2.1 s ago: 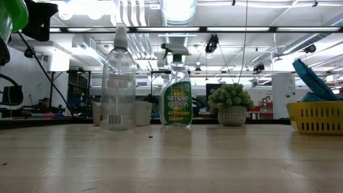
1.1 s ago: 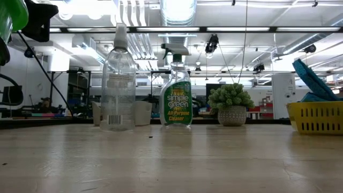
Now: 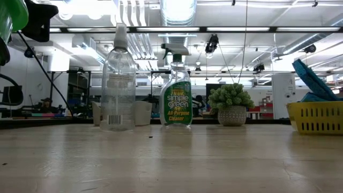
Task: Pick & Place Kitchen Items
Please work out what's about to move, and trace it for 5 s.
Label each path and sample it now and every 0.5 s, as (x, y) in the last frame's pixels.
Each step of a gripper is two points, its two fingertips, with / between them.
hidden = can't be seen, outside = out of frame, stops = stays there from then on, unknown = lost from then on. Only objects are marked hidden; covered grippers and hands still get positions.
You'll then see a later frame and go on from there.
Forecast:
white lotion bottle: hidden hidden hidden (64, 6) (103, 27) (142, 48) (174, 66) (194, 80) (210, 91) (206, 93) (204, 94)
robot's right gripper: outside outside outside outside outside outside (188, 42)/(188, 43) (204, 54)/(204, 56) (215, 62)/(214, 64) (204, 53)/(204, 59) (160, 13)/(164, 24)

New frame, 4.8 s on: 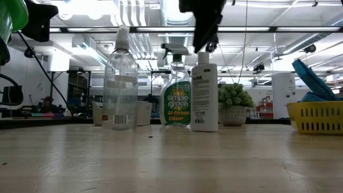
Simple Green spray bottle: (176, 89) (176, 89) (176, 89) (176, 89) (176, 89) (176, 89) (176, 89) (177, 89) (171, 79) (162, 62) (132, 62)
robot's left gripper: (57, 8)/outside (57, 2)/outside (78, 2)/outside (117, 4)/outside (151, 36)/(151, 32) (167, 37)/(167, 33) (170, 50)/(170, 47) (170, 53)/(171, 51) (167, 49)/(168, 49) (152, 27)/(153, 26) (127, 27)/(128, 27)
robot's right gripper: (194, 45)/(196, 52) outside outside outside/(209, 1) (215, 8)/(207, 22) (213, 40)/(206, 46) (214, 49)/(208, 54) stops

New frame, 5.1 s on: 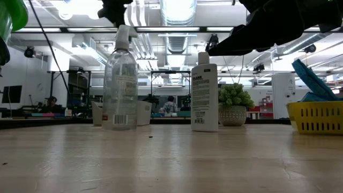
Simple Green spray bottle: (125, 63) (115, 81) (113, 87) stops
robot's left gripper: (122, 31)/(123, 30) (110, 46)/(112, 46) (109, 53)/(110, 52) (107, 54)/(110, 54) (107, 53)/(110, 53) (109, 42)/(113, 41) (116, 29)/(114, 25) (126, 14)/(118, 13) (132, 11)/(125, 11) (133, 17)/(115, 14) (131, 34)/(113, 35)

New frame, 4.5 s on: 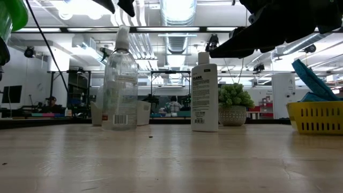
clear spray bottle: (121, 83) (121, 83) (122, 83) (126, 83) (127, 84) (128, 84) (125, 84) (123, 84) stops
robot's left gripper: (133, 17)/(115, 14) (131, 34)/(113, 35) (128, 34)/(121, 35) (127, 34)/(123, 34) (126, 33)/(124, 33) (129, 34)/(120, 33) (127, 29)/(116, 26) (124, 27)/(115, 21) (126, 34)/(118, 30) (127, 13)/(118, 6) (125, 27)/(118, 22)

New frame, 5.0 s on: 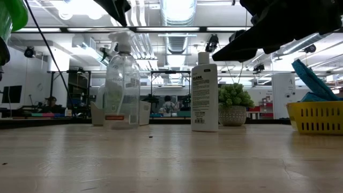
clear spray bottle: (122, 84) (122, 84) (122, 84) (123, 84) (125, 84) (127, 82) (127, 74) (128, 65) (126, 70) (120, 87) (120, 89)
robot's left gripper: (125, 27)/(118, 22) (128, 35)/(121, 30) (129, 37)/(120, 28) (126, 44)/(115, 36) (122, 47)/(116, 43) (117, 45)/(116, 44) (121, 21)/(120, 19) (117, 20)/(118, 19) (116, 42)/(118, 42) (111, 56)/(113, 56) (110, 56)/(113, 56)

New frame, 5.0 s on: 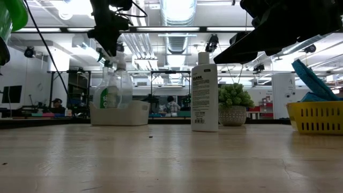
robot's left gripper: (110, 56)/(113, 56) (111, 52)/(113, 52) (120, 33)/(121, 32) outside (111, 3)/outside (113, 7)/outside (109, 17)/outside (105, 9)/outside (96, 39)/(75, 24) (98, 49)/(81, 38) (98, 52)/(81, 41)
robot's right gripper: (230, 52)/(214, 62) (230, 52)/(215, 62) (230, 52)/(214, 62) (215, 21)/(204, 35) (192, 23)/(195, 31) (177, 30)/(184, 30) (194, 27)/(197, 29) outside (207, 3)/(209, 19) (206, 22)/(210, 34) (200, 36)/(205, 44)

